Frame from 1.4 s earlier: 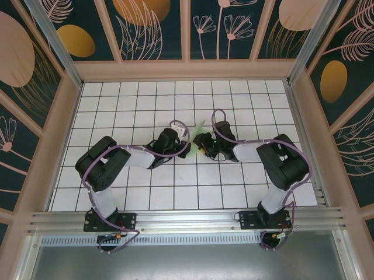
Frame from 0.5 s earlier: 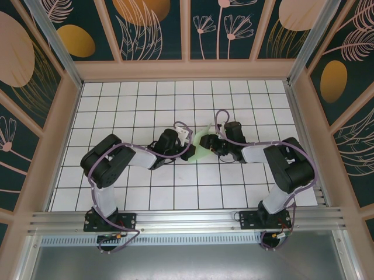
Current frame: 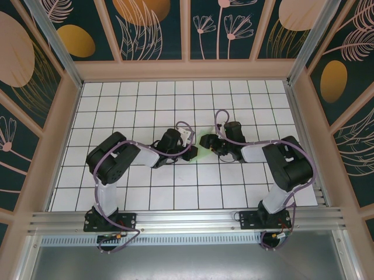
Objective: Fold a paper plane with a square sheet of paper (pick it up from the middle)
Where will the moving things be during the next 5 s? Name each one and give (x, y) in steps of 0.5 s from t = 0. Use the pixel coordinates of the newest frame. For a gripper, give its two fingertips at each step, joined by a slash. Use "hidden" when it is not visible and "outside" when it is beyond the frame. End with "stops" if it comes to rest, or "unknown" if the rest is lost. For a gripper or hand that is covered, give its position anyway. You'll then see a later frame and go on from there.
robot's left gripper: (198, 150)/(198, 151) (198, 151)/(201, 151) (196, 150)/(201, 152) (190, 148)/(195, 148) (196, 146)/(199, 145) (199, 147)/(201, 146) (197, 148)/(198, 148) (196, 149)/(198, 148) (195, 147)/(198, 147) (193, 141)/(195, 140) (197, 144)/(199, 144)

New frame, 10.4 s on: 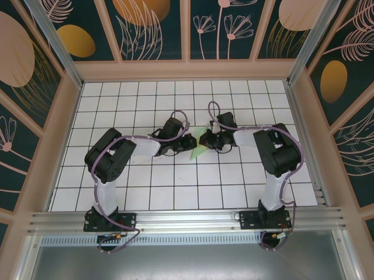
robot's right gripper: (200, 143)/(201, 144) (200, 142)/(202, 143) (204, 140)/(207, 141) (202, 138)/(206, 140) (201, 138)/(206, 140) (201, 138)/(206, 140) (201, 138)/(206, 140) (202, 131)/(205, 133) (200, 138)/(201, 138) (201, 134)/(202, 135) (202, 126)/(203, 126)

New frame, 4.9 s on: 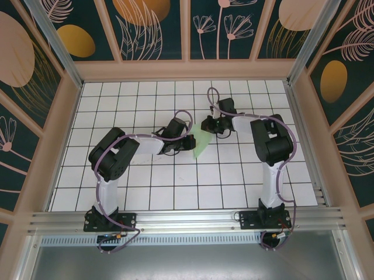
robot's right gripper: (202, 128)/(203, 128) (204, 120)/(204, 121) (202, 125)/(203, 125) (199, 132)/(199, 132) (201, 126)/(201, 126) (210, 116)/(210, 117) (198, 140)/(198, 140) (199, 140)/(199, 140) (199, 140)/(199, 141) (198, 140)/(198, 140) (199, 143)/(199, 144)

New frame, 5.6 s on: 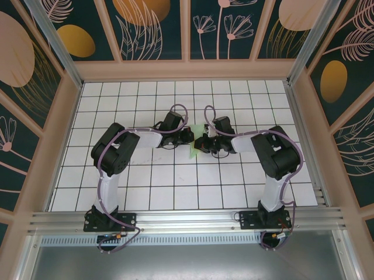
robot's left gripper: (192, 138)/(193, 138) (192, 138)/(193, 138) (192, 138)/(193, 138) (192, 138)/(193, 138) (192, 138)/(192, 138) (192, 138)/(192, 138) (192, 138)/(192, 138) (192, 138)/(192, 138) (192, 138)/(192, 138) (186, 136)/(189, 136) (187, 151)/(187, 150)
robot's right gripper: (193, 147)/(194, 147) (193, 149)/(194, 149) (192, 154)/(193, 154) (192, 154)/(193, 154) (191, 152)/(192, 152) (191, 153)/(191, 153) (190, 153)/(191, 154) (192, 150)/(193, 150) (193, 149)/(194, 149) (193, 149)/(194, 149) (190, 148)/(190, 148)

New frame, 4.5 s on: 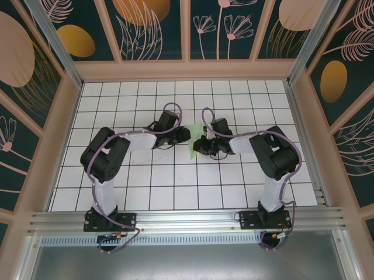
robot's left gripper: (186, 137)/(189, 136) (186, 150)/(187, 150) (188, 151)/(189, 151) (187, 154)/(188, 154) (187, 154)/(188, 154) (186, 151)/(187, 151) (187, 151)/(187, 151) (187, 151)/(187, 151) (187, 151)/(187, 151) (187, 149)/(188, 149) (190, 147)/(191, 147)
robot's right gripper: (193, 149)/(194, 149) (190, 148)/(190, 148) (189, 147)/(189, 148) (189, 147)/(189, 148) (189, 147)/(189, 148) (189, 147)/(189, 147) (189, 147)/(189, 147) (194, 141)/(194, 142) (191, 137)/(191, 137) stops

